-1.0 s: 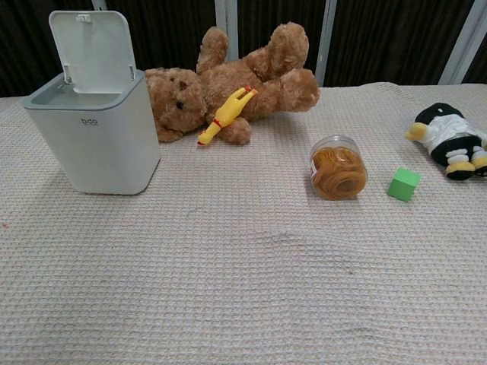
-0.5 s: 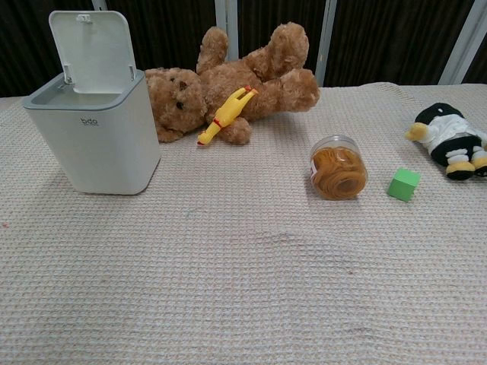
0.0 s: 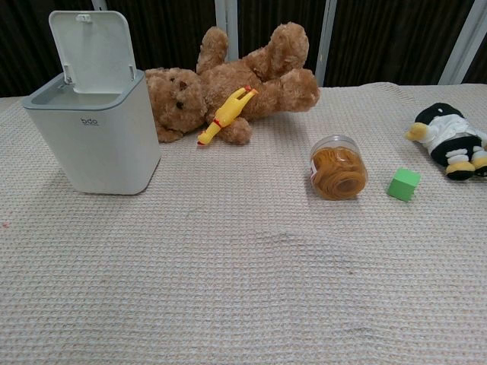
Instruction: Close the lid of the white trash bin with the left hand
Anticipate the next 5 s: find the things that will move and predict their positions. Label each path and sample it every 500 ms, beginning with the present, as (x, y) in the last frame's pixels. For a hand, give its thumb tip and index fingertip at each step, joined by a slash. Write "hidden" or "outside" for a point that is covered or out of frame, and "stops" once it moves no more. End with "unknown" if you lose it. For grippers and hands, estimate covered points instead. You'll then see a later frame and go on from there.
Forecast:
white trash bin lid: (93, 52) (93, 52) (93, 52) (92, 52) (86, 52) (79, 63) (84, 81) (85, 87) stops
left robot hand: outside outside outside (96, 8)/(59, 15) (88, 9)/(63, 24) (68, 36)/(29, 37) (83, 79)/(35, 79) (86, 92)/(38, 94) (86, 78)/(38, 84) (86, 50)/(37, 61) outside

